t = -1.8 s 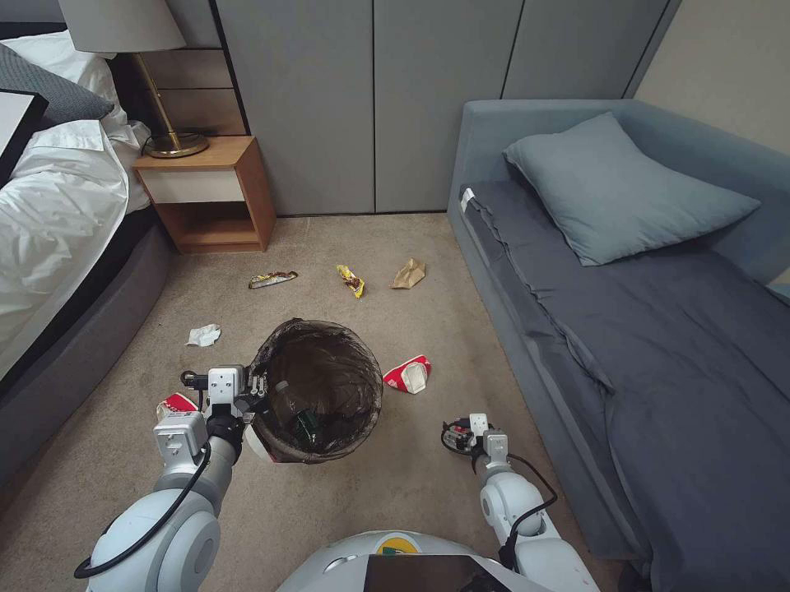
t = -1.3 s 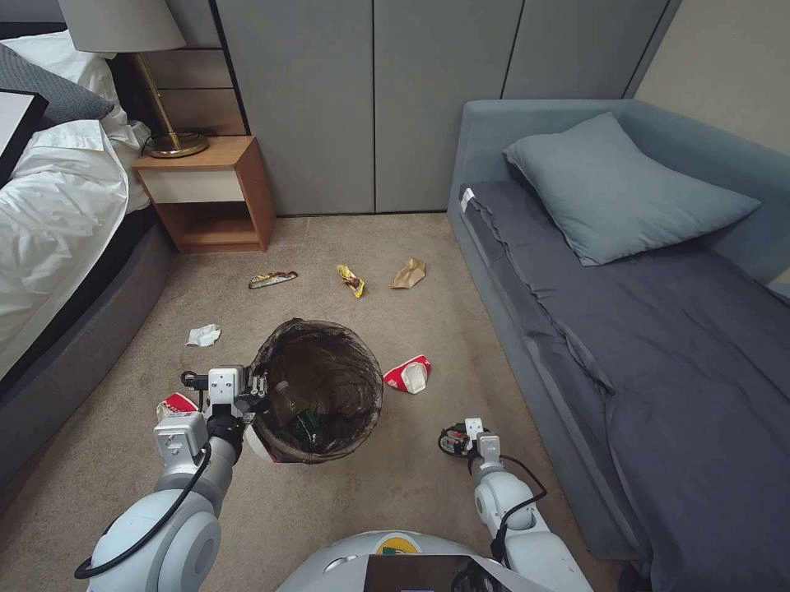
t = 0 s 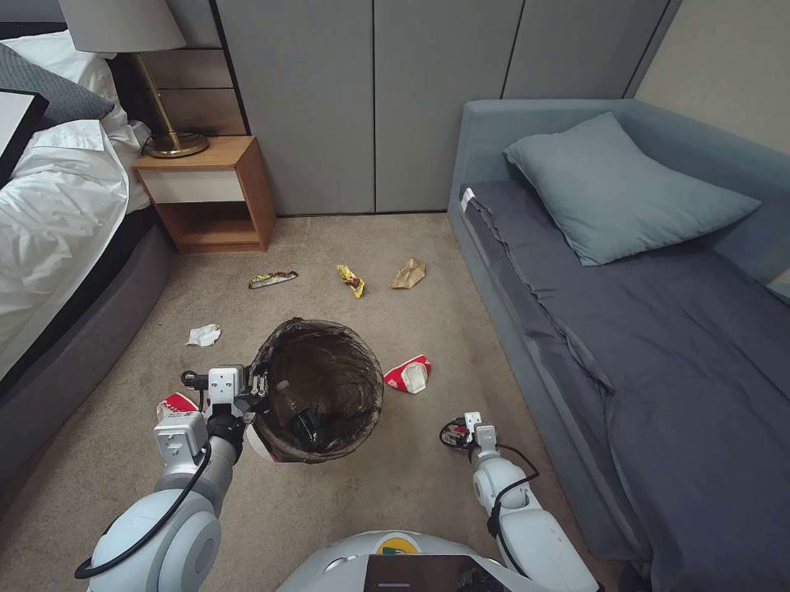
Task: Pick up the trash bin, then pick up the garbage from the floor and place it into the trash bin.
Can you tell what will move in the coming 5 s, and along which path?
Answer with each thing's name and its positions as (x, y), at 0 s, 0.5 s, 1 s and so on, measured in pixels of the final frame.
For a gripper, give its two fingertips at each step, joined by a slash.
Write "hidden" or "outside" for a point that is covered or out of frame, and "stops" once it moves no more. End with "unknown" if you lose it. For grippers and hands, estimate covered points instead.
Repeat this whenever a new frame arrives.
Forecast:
trash bin with black liner: (315, 391) (315, 391) (316, 392) (317, 393) (317, 391) (318, 390) (319, 392) (323, 396) (328, 399) (330, 397) (332, 395)
small red wrapper: (462, 432) (462, 432) (462, 432) (463, 433) (467, 436) (474, 420) (482, 372) (463, 335) (417, 310) (381, 322) (349, 344)
robot's left gripper: (264, 358)/(268, 357) (265, 357)/(269, 357) (265, 358)/(269, 358) (265, 358)/(269, 358) (267, 357)/(271, 356) (267, 356)/(271, 356) (269, 357)/(273, 356) (273, 361)/(278, 361) (278, 363)/(282, 363) (280, 361)/(284, 361) (283, 357)/(287, 357)
robot's right gripper: (481, 424)/(446, 428) (483, 426)/(448, 431) (483, 427)/(448, 432) (476, 435)/(454, 437) (469, 441)/(465, 442) (476, 415)/(476, 415) (482, 368)/(482, 368) (458, 335)/(458, 335) (414, 307)/(414, 307) (361, 336)/(361, 336) (336, 356)/(336, 356)

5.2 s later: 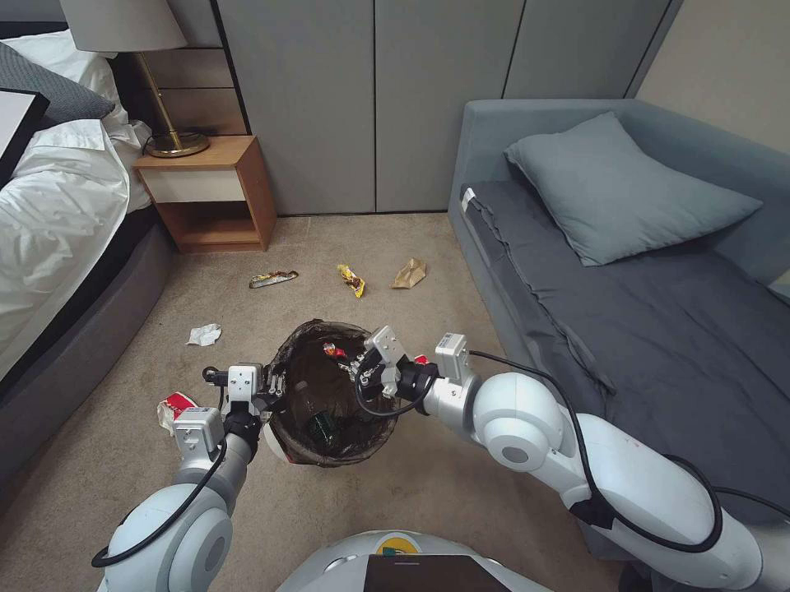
trash bin with black liner: (333, 393) (334, 390) (334, 390) (334, 392) (327, 393) (318, 393) (308, 389) (307, 388) (307, 388) (306, 391) (303, 403)
small red wrapper: (336, 353) (335, 366) (341, 405) (342, 415) (338, 418) (332, 420) (320, 415) (319, 414) (319, 414) (320, 419) (317, 431)
crushed red and white paper cup: (409, 375) (409, 375) (409, 375) (409, 375) (409, 375) (409, 375) (409, 376) (410, 380) (409, 392) (410, 404) (410, 406)
crumpled brown paper bag: (410, 274) (410, 274) (410, 274) (410, 274) (410, 274) (410, 274) (410, 274) (411, 277) (410, 284) (411, 290) (411, 291)
robot's left gripper: (284, 357)/(288, 357) (284, 355)/(288, 355) (285, 354)/(289, 354) (284, 356)/(288, 355) (275, 357)/(279, 356) (270, 358)/(274, 358) (256, 353)/(261, 353) (255, 351)/(259, 351) (257, 353)/(261, 353) (258, 356)/(262, 356) (251, 369)/(255, 369)
robot's right gripper: (333, 358)/(332, 358) (341, 355)/(323, 371) (356, 349)/(317, 385) (388, 324)/(347, 355) (491, 308)/(443, 327) (523, 338)/(470, 346) (544, 339)/(488, 344) (553, 340)/(497, 344) (554, 344)/(498, 348) (549, 347)/(493, 351) (517, 331)/(470, 345)

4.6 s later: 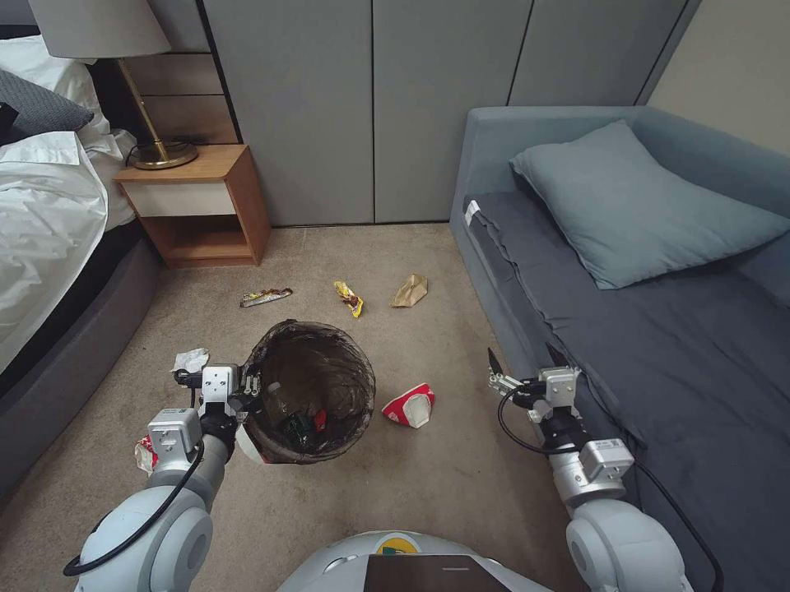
trash bin with black liner: (306, 392) (302, 406) (299, 416) (301, 414) (302, 411) (304, 409) (307, 407) (306, 405) (307, 401) stops
small red wrapper: (320, 421) (316, 434) (314, 444) (316, 441) (318, 439) (320, 436) (323, 434) (323, 432) (323, 428) stops
robot's left gripper: (257, 358)/(261, 358) (250, 371)/(254, 371) (248, 381)/(252, 381) (249, 378)/(253, 377) (249, 378)/(254, 378) (253, 376)/(257, 376) (256, 373)/(260, 373) (255, 371)/(259, 370) (256, 368)/(260, 367) (257, 366)/(261, 365) (256, 361)/(260, 361)
robot's right gripper: (546, 345)/(491, 350) (512, 329)/(466, 346) (477, 326)/(444, 344) (459, 343)/(429, 355) (451, 366)/(418, 367) (430, 387)/(397, 382) (432, 401)/(398, 394) (433, 408)/(399, 399) (432, 413)/(399, 403) (430, 416)/(397, 406) (421, 410)/(403, 405)

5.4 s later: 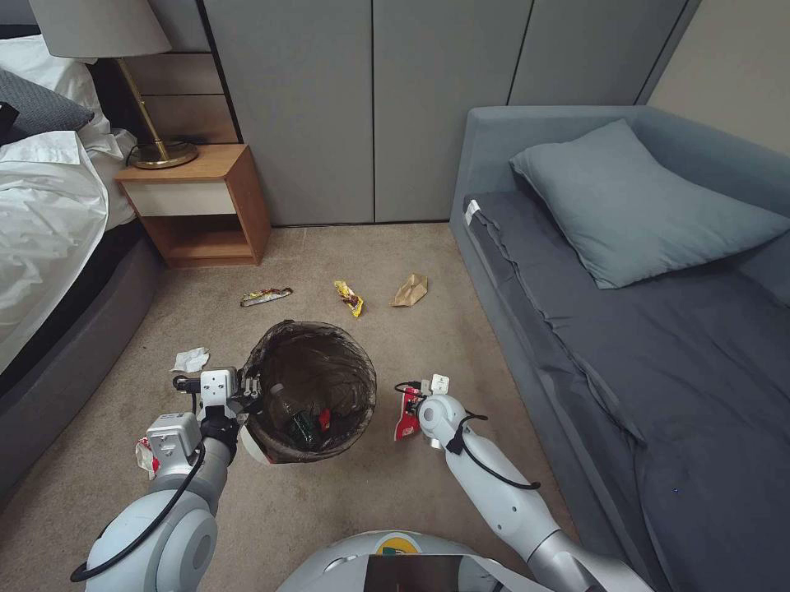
crushed red and white paper cup: (412, 411) (431, 375) (446, 336) (402, 331) (358, 326) (330, 347) (321, 390) (318, 422) (318, 428) (318, 423) (319, 416)
robot's right gripper: (413, 409)/(411, 409) (424, 387)/(423, 387) (447, 323)/(447, 323) (418, 290)/(418, 290) (361, 304)/(361, 304) (327, 338)/(327, 338) (328, 359)/(320, 367) (336, 352)/(305, 381) (383, 292)/(338, 327) (491, 280)/(441, 297) (560, 315)/(499, 323)

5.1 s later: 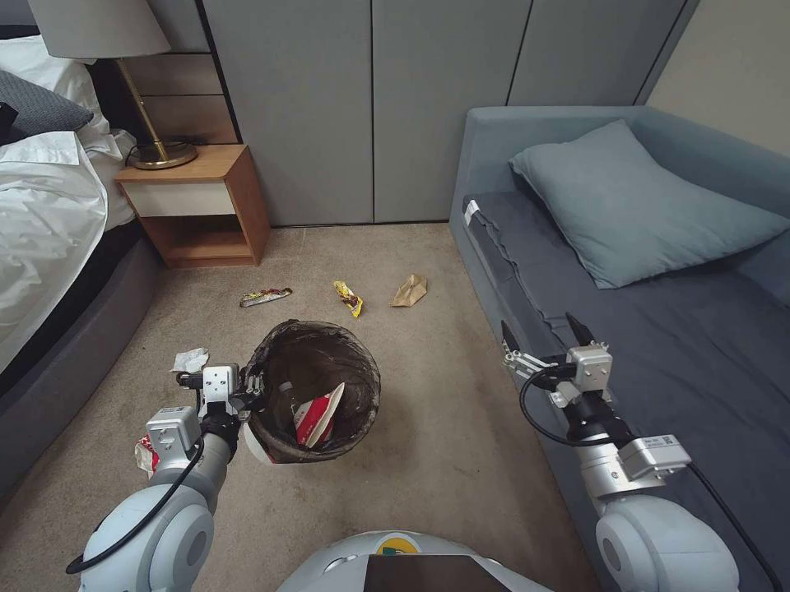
trash bin with black liner: (311, 392) (307, 396) (309, 398) (307, 398) (307, 399) (307, 400) (308, 400) (308, 400) (309, 401) (306, 411) (301, 426)
crushed red and white paper cup: (318, 416) (314, 419) (315, 422) (314, 422) (314, 422) (314, 423) (314, 423) (315, 423) (314, 425) (312, 433) (307, 447)
crumpled brown paper bag: (411, 291) (411, 291) (410, 298) (412, 307) (414, 317) (415, 327) (416, 340) (417, 354) (419, 372) (420, 382) (421, 384)
robot's left gripper: (260, 359)/(264, 358) (258, 361)/(262, 360) (259, 364)/(263, 364) (257, 364)/(261, 363) (257, 364)/(261, 364) (258, 365)/(262, 365) (258, 365)/(262, 365) (259, 365)/(263, 365) (259, 366)/(263, 366) (256, 373)/(260, 373) (251, 392)/(255, 392)
robot's right gripper: (567, 317)/(506, 323) (591, 324)/(526, 330) (592, 339)/(529, 343) (592, 337)/(528, 341) (590, 338)/(527, 341) (589, 338)/(526, 342) (586, 338)/(523, 342) (585, 338)/(522, 342) (573, 338)/(512, 343) (555, 328)/(498, 330) (512, 322)/(465, 322)

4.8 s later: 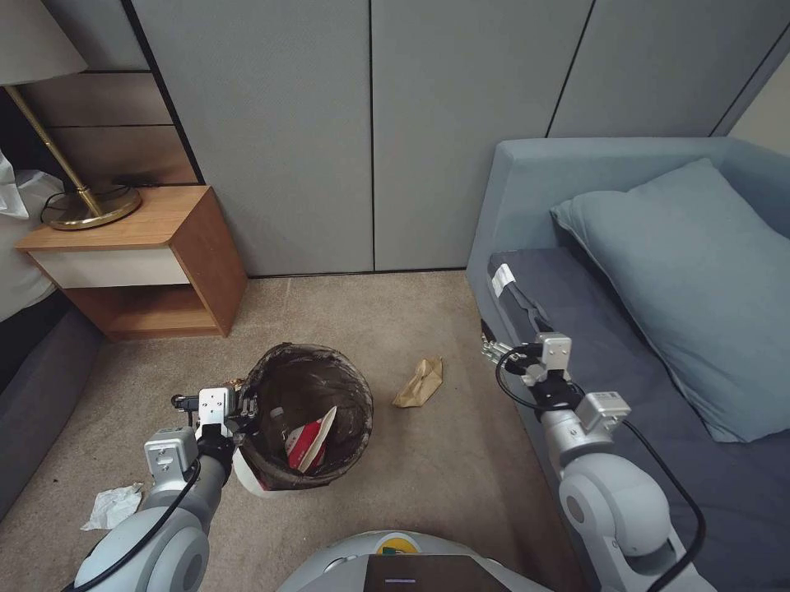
trash bin with black liner: (304, 419) (298, 437) (294, 438) (296, 436) (298, 434) (298, 435) (298, 433) (298, 432) stops
crushed red and white paper cup: (310, 440) (304, 458) (300, 458) (303, 456) (305, 454) (304, 456) (305, 453) stops
crumpled brown paper bag: (421, 384) (421, 384) (421, 384) (421, 384) (421, 384) (421, 384) (422, 384) (425, 384) (427, 380) (423, 376) (433, 347)
robot's left gripper: (254, 383)/(258, 382) (248, 399)/(252, 399) (243, 402)/(247, 401) (245, 399)/(249, 398) (246, 398)/(251, 397) (246, 400)/(250, 399) (246, 397)/(250, 397) stops
robot's right gripper: (535, 320)/(483, 321) (481, 325)/(439, 325) (450, 336)/(412, 336) (443, 358)/(407, 354) (444, 375)/(408, 372) (437, 379)/(403, 377) (437, 383)/(403, 382) (429, 384)/(408, 383) (422, 383)/(420, 382) (425, 383)/(425, 383) (437, 355)/(437, 355)

